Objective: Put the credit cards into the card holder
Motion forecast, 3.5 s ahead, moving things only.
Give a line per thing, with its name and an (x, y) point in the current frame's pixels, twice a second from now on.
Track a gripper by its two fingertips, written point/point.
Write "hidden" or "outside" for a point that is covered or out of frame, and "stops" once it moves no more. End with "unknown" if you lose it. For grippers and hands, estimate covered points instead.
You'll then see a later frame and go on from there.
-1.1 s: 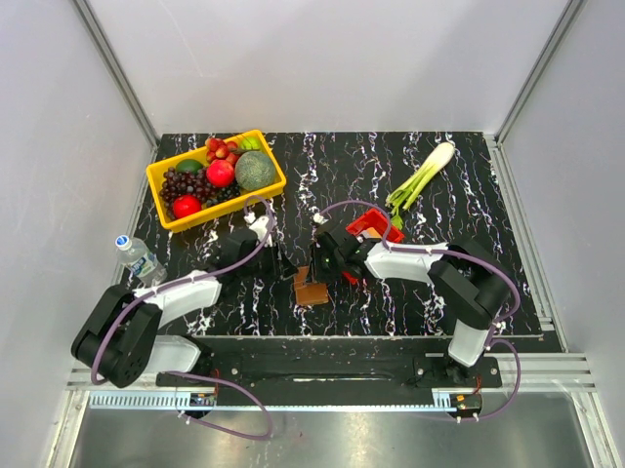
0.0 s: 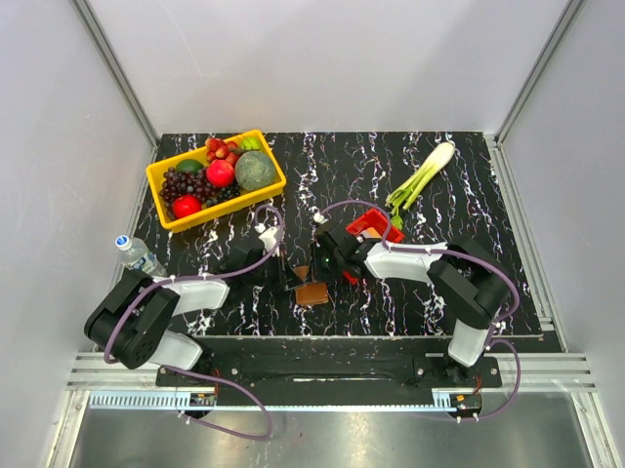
brown leather card holder: (310, 286) (314, 281) (315, 280) (324, 278) (324, 278) (324, 278) (316, 277) (311, 276)
left gripper: (297, 288)/(303, 283) (303, 282)/(308, 277) (306, 281)/(311, 276) (302, 270)/(310, 263) (281, 258)/(290, 246) (281, 261)/(290, 249) (278, 262)/(287, 250) (267, 257)/(277, 245)
right gripper: (307, 282)/(310, 273) (312, 277)/(314, 269) (313, 275)/(314, 266) (323, 267)/(320, 259) (346, 263)/(339, 253) (335, 283)/(336, 269) (321, 281)/(323, 264) (378, 237)/(385, 218)

